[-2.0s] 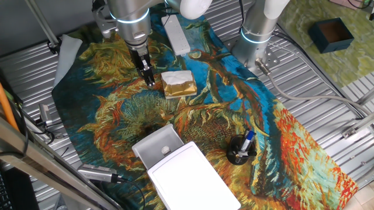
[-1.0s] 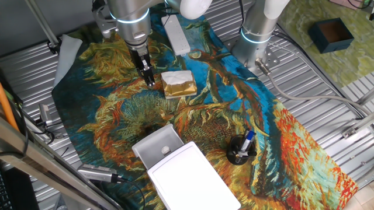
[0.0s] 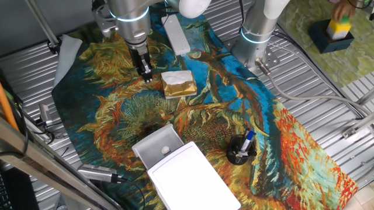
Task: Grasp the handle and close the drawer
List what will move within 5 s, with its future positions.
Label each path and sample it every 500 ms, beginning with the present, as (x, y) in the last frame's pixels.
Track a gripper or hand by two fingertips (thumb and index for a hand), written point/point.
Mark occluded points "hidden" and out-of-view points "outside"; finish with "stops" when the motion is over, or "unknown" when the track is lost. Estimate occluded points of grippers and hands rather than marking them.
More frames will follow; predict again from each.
yellow box with green button: (338, 29) (339, 36) (336, 34) (338, 35) (339, 36) stops
human hand: (335, 18)/(339, 22) (334, 29)/(338, 34) (329, 27)/(333, 30) outside outside outside outside outside outside outside outside
gripper: (147, 82)/(142, 73) (145, 78)/(144, 77) (145, 78)/(145, 78) (145, 78)/(145, 78) (145, 78)/(145, 78) (145, 78)/(145, 78) (145, 78)/(145, 78) (145, 78)/(145, 78) (145, 77)/(145, 77) (144, 79)/(144, 79) (132, 85)/(132, 85)

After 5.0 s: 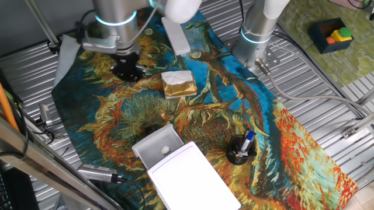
small white toy: hidden hidden (322, 29) hidden (327, 36) (327, 36) (327, 36) (327, 36) (327, 36) (325, 34) (324, 32)
pink open box: (348, 1) (348, 1) (348, 1) (348, 1) (348, 1) (348, 1) (348, 1) (355, 5) (367, 13) (369, 15) (369, 15)
human hand: outside outside (321, 26)/(324, 30) (329, 5)/(333, 8) outside outside outside (354, 2)/(361, 5) (359, 5)/(365, 7) (340, 10)/(349, 13) (320, 16)/(332, 18)
gripper: (132, 85)/(132, 85) (118, 97)/(118, 97) (121, 112)/(120, 112) (132, 117)/(122, 119) (141, 117)/(125, 121) (142, 119)/(127, 123) (143, 118)/(127, 122) (143, 118)/(128, 122) (142, 118)/(127, 122) (142, 117)/(128, 124) (147, 116)/(133, 123)

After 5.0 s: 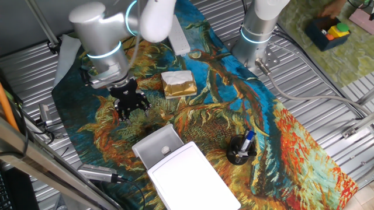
yellow box with green button: (338, 32) (323, 14) (321, 12) stops
small orange ball: (329, 38) (313, 18) (307, 13) stops
small white toy: (324, 32) (309, 12) hidden hidden hidden hidden hidden hidden hidden hidden hidden
dark blue open box: (328, 33) (314, 16) stops
pink open box: (369, 15) (369, 15) (369, 15) (369, 15) (369, 15) (369, 15) (369, 15) (363, 23) (353, 37) (344, 50) (342, 50)
human hand: (320, 16)/(332, 18) (309, 1)/(316, 3) outside (324, 2)/(334, 8) (332, 2)/(341, 8) (344, 3)/(352, 8) (357, 4)/(364, 8) (358, 11)/(361, 13) (352, 22)/(349, 22) (345, 33)/(338, 31) (344, 32)/(336, 32)
gripper: (146, 116)/(132, 123) (151, 120)/(137, 127) (155, 123)/(141, 129) (156, 127)/(141, 133) stops

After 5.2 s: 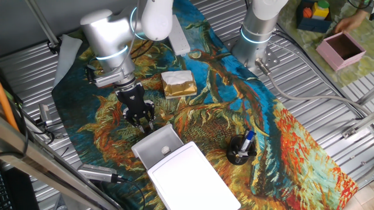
gray drawer with dark handle: (172, 166) (172, 166) (172, 167) (173, 169) (173, 170) (173, 171) (174, 173) (175, 175) (176, 177) (177, 180) (179, 183)
gripper: (151, 129)/(145, 131) (151, 129)/(146, 131) (151, 131)/(146, 133) (151, 132)/(146, 134) (152, 133)/(147, 135) (152, 134)/(147, 136) (153, 136)/(147, 138) (153, 139)/(148, 141) (154, 140)/(149, 142) (156, 143)/(151, 144) (158, 146)/(153, 148)

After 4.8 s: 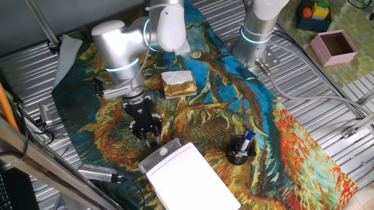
gray drawer with dark handle: (178, 181) (181, 185) (183, 187) (185, 191) stops
gripper: (157, 144)/(152, 145) (159, 148)/(154, 149) (161, 151)/(156, 152) (161, 152)/(158, 153) (160, 153)/(160, 153) (162, 152)/(158, 154) (162, 151)/(157, 153) (160, 147)/(156, 149) stops

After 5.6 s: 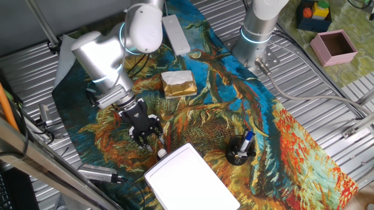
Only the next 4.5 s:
gripper: (161, 145)/(155, 150) (162, 145)/(154, 151) (162, 145)/(154, 151) (163, 146)/(154, 152) (163, 148)/(154, 155) (163, 151)/(154, 157) (163, 152)/(154, 158) (161, 154)/(157, 158) stops

